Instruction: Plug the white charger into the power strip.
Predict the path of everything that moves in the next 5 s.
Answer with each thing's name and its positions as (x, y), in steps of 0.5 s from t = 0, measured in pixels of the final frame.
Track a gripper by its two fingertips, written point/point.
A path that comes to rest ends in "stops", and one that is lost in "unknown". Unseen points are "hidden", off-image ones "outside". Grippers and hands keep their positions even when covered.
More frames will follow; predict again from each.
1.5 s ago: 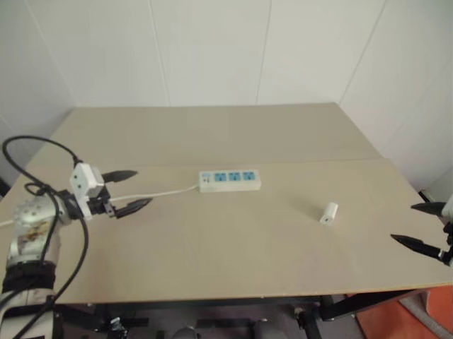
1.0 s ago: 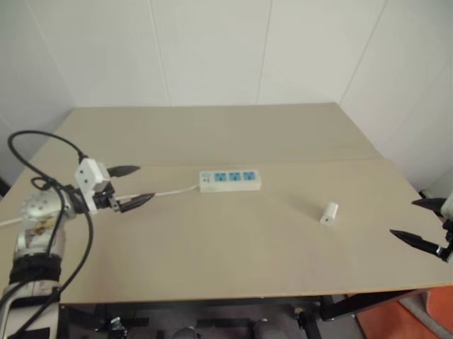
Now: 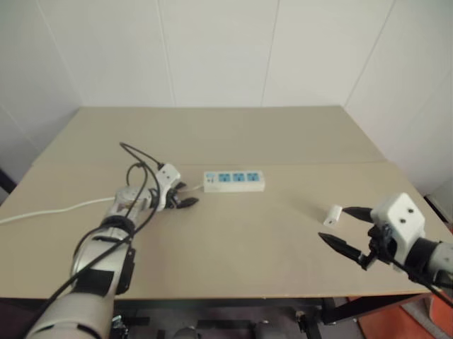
white power strip with blue sockets: (234, 182) (235, 182) (236, 182) (239, 208) (234, 206) (235, 207) (235, 207) (235, 207) (235, 207) (239, 212) (247, 229)
left gripper: (187, 184)/(200, 200) (197, 194)/(205, 203) (208, 204)/(210, 207) (212, 234)/(215, 237) (202, 167)/(223, 186) (204, 195)/(222, 218) (204, 199)/(221, 220) (206, 203)/(222, 222) (211, 204)/(225, 224) (213, 207)/(225, 225) (220, 219)/(227, 242)
right gripper: (342, 209)/(318, 233) (336, 212)/(313, 235) (331, 215)/(309, 237) (326, 217)/(304, 238) (326, 218)/(306, 239) (326, 218)/(305, 240) (326, 221)/(305, 243) (327, 223)/(305, 244) (327, 222)/(304, 243) (329, 214)/(308, 238) (334, 197)/(323, 224)

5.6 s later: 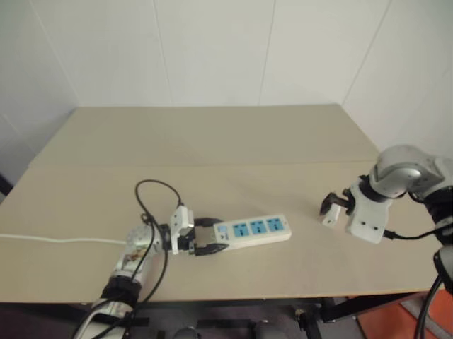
white power strip with blue sockets: (251, 232) (251, 232) (251, 232) (251, 232) (253, 233) (246, 231) (242, 232) stops
white charger: (331, 215) (331, 215) (331, 215) (327, 214) (301, 159) (268, 178) (242, 206) (233, 213) (228, 216) (232, 215) (236, 208)
left gripper: (224, 221)/(230, 245) (223, 221)/(229, 245) (223, 222)/(229, 246) (222, 222)/(229, 246) (225, 222)/(231, 246) (218, 217)/(220, 241) (214, 218)/(216, 242) stops
right gripper: (325, 206)/(320, 215) (322, 207)/(317, 216) (323, 208)/(318, 217) (322, 211)/(317, 218) (294, 150)/(289, 165) (266, 168)/(256, 179) (239, 194)/(232, 208) (230, 202)/(223, 214) (226, 204)/(218, 217) (229, 204)/(222, 217) (233, 197)/(226, 209)

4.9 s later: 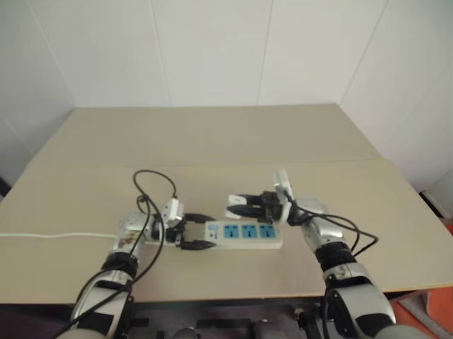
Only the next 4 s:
white charger: (236, 207) (235, 215) (235, 216) (234, 220) (233, 222) stops
left gripper: (217, 220)/(217, 244) (217, 220)/(217, 244) (217, 220)/(217, 244) (217, 220)/(217, 245) (216, 221)/(217, 245) (213, 222)/(215, 246) (213, 222)/(215, 246) (218, 220)/(220, 246) (184, 213)/(182, 242)
right gripper: (233, 196)/(226, 208) (232, 203)/(225, 215) (232, 205)/(226, 218) (231, 208)/(225, 222) (229, 211)/(224, 225) (226, 212)/(221, 226) (222, 210)/(220, 234) (235, 211)/(235, 238) (291, 188)/(293, 219)

